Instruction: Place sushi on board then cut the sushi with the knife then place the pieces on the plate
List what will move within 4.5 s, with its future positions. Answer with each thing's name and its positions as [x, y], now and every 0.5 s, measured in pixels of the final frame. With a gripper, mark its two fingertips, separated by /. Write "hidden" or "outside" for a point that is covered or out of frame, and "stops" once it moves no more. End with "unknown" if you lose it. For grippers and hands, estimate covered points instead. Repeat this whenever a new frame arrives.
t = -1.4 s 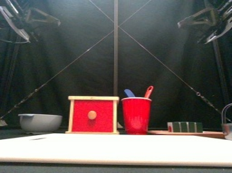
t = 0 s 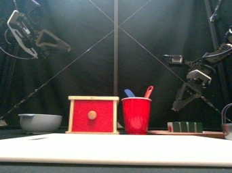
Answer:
green toy sushi roll: [185, 127] [184, 123] [183, 118] [181, 113] [177, 95] [171, 94] [161, 97] [155, 106] [151, 108] [149, 109]
robot's left gripper: [64, 45]/[64, 45] [64, 45]/[64, 45] [64, 45]/[64, 45] [64, 45]/[64, 45] [64, 46]/[64, 46] [64, 46]/[64, 46] [63, 47]/[63, 47] [60, 52]/[60, 52] [60, 52]/[60, 52] [59, 54]/[59, 54]
robot's right gripper: [177, 103]/[175, 104] [185, 116]/[182, 115] [185, 124]/[183, 123] [179, 104]/[180, 108] [176, 84]/[177, 93] [170, 80]/[171, 93] [159, 80]/[165, 97] [150, 89]/[161, 106] [145, 91]/[160, 108] [142, 91]/[161, 106]

